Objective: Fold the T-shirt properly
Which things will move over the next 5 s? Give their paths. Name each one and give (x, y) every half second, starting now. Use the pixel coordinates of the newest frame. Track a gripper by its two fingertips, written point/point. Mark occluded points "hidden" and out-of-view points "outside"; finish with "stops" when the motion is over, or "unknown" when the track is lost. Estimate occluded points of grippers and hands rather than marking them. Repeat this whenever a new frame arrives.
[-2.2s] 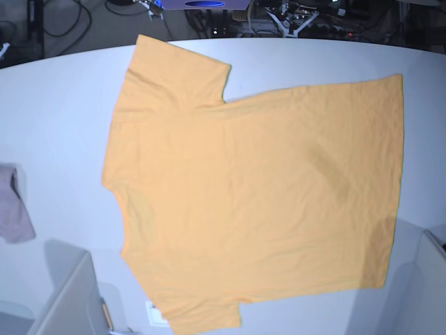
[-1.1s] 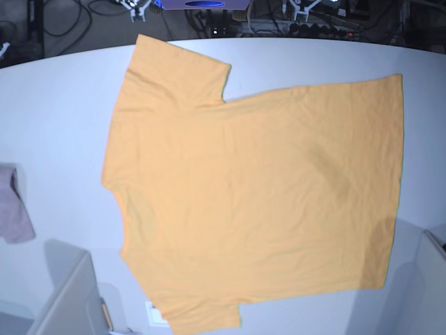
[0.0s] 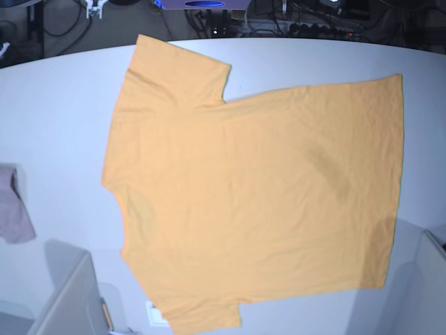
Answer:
yellow T-shirt: (249, 188) (249, 188) (249, 188) (249, 188) (249, 188) (249, 188) (249, 188) (249, 188) (249, 188) (249, 185) (247, 178)
robot's left gripper: outside (335, 22)/(335, 22) (386, 65)/(377, 67) (429, 83)/(406, 92) (438, 67)/(418, 79) (416, 67)/(399, 80) (393, 87)/(380, 98) (400, 78)/(391, 88) (394, 87)/(385, 98) (387, 88)/(387, 89) (393, 82)/(392, 82)
robot's right gripper: outside (79, 59)/(79, 59) (109, 99)/(93, 93) (113, 98)/(102, 89) (138, 99)/(128, 91) (133, 91)/(133, 91) (132, 91)/(132, 91) (132, 91)/(132, 91) (132, 91)/(131, 91) (132, 91)/(132, 91) (126, 76)/(126, 76)

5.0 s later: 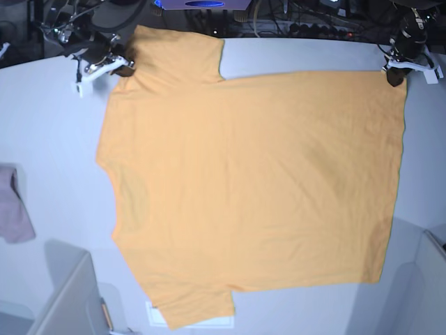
yellow T-shirt: (247, 178) (247, 176) (249, 186) (249, 207) (251, 209) (250, 212) (249, 215) stops
robot's left gripper: (393, 82)/(392, 82) (398, 92)/(398, 92) (404, 124)/(403, 124) (407, 141)/(407, 141) (400, 151)/(399, 151) (396, 168)/(396, 168) (393, 182)/(392, 182) (385, 186)/(384, 186) (383, 189)/(382, 189) (406, 196)/(388, 209) (423, 143)/(406, 158)
robot's right gripper: (126, 76)/(126, 76) (132, 90)/(131, 89) (127, 136)/(127, 136) (125, 165)/(125, 164) (137, 189)/(137, 189) (136, 203)/(135, 202) (141, 210)/(140, 209) (140, 214)/(139, 214) (140, 214)/(139, 214) (116, 209)/(112, 201) (94, 163)/(88, 147)

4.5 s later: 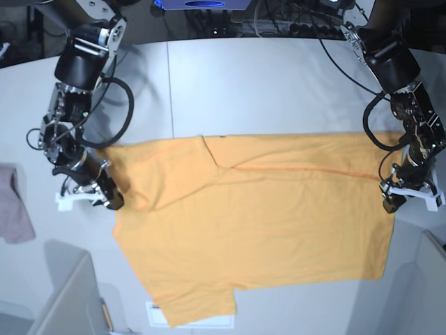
yellow T-shirt: (248, 216) (248, 216) (248, 216) (248, 216) (248, 216) (250, 216) (250, 199) (249, 172) (248, 154) (248, 149) (248, 147)
robot's left gripper: (406, 196)/(388, 209) (423, 143)/(406, 158) (404, 123)/(392, 140) (402, 137)/(392, 155) (398, 140)/(393, 150) (401, 148)/(401, 149) (404, 130)/(403, 130) (405, 103)/(404, 104) (400, 81)/(400, 82) (399, 72)/(399, 73) (397, 68)/(397, 69)
robot's right gripper: (116, 209)/(112, 201) (94, 163)/(88, 147) (111, 144)/(105, 126) (114, 160)/(110, 143) (116, 158)/(113, 151) (113, 152)/(113, 151) (112, 133)/(112, 132) (111, 97)/(111, 97) (111, 74)/(111, 74) (111, 70)/(110, 69) (111, 68)/(110, 68)

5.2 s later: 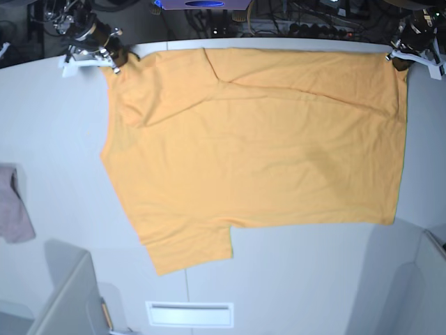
robot's left gripper: (397, 68)/(397, 68) (443, 61)/(426, 76) outside (443, 110)/(443, 110) (444, 108)/(443, 108) (445, 114)/(445, 114) outside (444, 182)/(421, 196) (416, 199)/(392, 209) (399, 202)/(374, 211) (402, 199)/(379, 208)
robot's right gripper: (116, 66)/(116, 65) (95, 77)/(89, 62) (74, 136)/(68, 121) (99, 197)/(91, 182) (109, 230)/(97, 217) (149, 236)/(132, 227) (134, 229)/(134, 229) stops

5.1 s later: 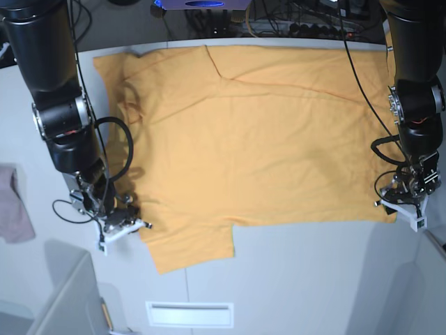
yellow T-shirt: (249, 144) (249, 144) (249, 144) (249, 143) (249, 139) (249, 132) (250, 126) (251, 120) (252, 116) (253, 111) (253, 106)
robot's left gripper: (399, 200)/(383, 206) (390, 209)/(389, 209) (386, 216)/(385, 216) (381, 213)/(380, 213) (395, 208)/(394, 209) (396, 196)/(395, 196) (399, 185)/(398, 185) (403, 180)/(402, 180) (413, 178)/(412, 178) (417, 176)/(416, 176) (409, 155)/(408, 154)
robot's right gripper: (133, 229)/(133, 229) (127, 228)/(127, 228) (130, 232)/(129, 232) (121, 224)/(121, 224) (128, 216)/(128, 216) (120, 203)/(120, 203) (109, 195)/(109, 195) (103, 184)/(103, 183) (107, 179)/(107, 179) (109, 175)/(109, 175) (100, 143)/(99, 143)

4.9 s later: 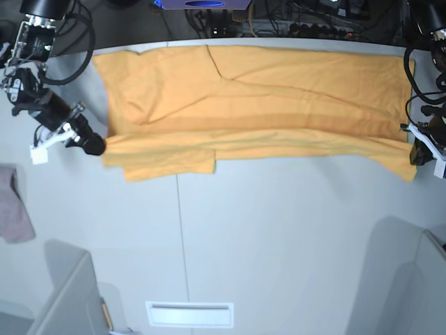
robot's left gripper: (411, 160)/(410, 159) (414, 148)/(413, 148) (409, 124)/(408, 124) (398, 115)/(396, 114) (438, 140)/(416, 134) (440, 140)/(419, 134) (441, 139)/(419, 134) (443, 133)/(422, 129) (443, 133)/(422, 129) (442, 133)/(422, 129) (433, 135)/(411, 129)
robot's right gripper: (97, 153)/(97, 153) (105, 140)/(105, 140) (108, 112)/(108, 112) (111, 113)/(102, 105) (107, 136)/(94, 129) (123, 130)/(109, 124) (125, 128)/(115, 123) (125, 127)/(119, 124) (125, 130)/(125, 130) (116, 116)/(116, 116) (119, 107)/(115, 105)

